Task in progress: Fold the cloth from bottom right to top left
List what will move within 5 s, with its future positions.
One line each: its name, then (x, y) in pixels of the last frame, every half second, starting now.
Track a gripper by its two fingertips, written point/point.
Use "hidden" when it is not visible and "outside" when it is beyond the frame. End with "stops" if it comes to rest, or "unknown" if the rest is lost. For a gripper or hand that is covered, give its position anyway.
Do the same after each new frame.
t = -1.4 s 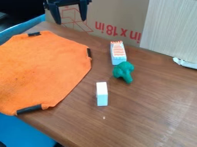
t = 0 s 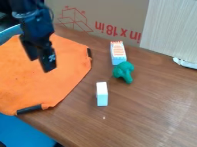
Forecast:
orange cloth with black tabs: (36, 70) (36, 70) (36, 70) (36, 70) (35, 71) (36, 68) (37, 64) (39, 60) (38, 54) (34, 50) (33, 49)
black robot gripper: (33, 60)/(47, 72) (20, 80)/(30, 94) (6, 100)/(14, 117) (9, 109)/(15, 126) (17, 113)/(20, 123) (23, 105)/(25, 109) (28, 83)/(31, 86) (29, 56)/(31, 57) (24, 39)/(26, 40) (20, 31)/(23, 32) (22, 30)/(24, 31)

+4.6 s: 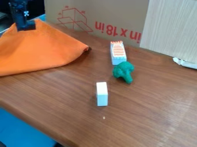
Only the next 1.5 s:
black robot gripper: (20, 30)/(22, 31) (23, 30)/(25, 31) (25, 31)/(28, 32) (28, 31)/(31, 32)

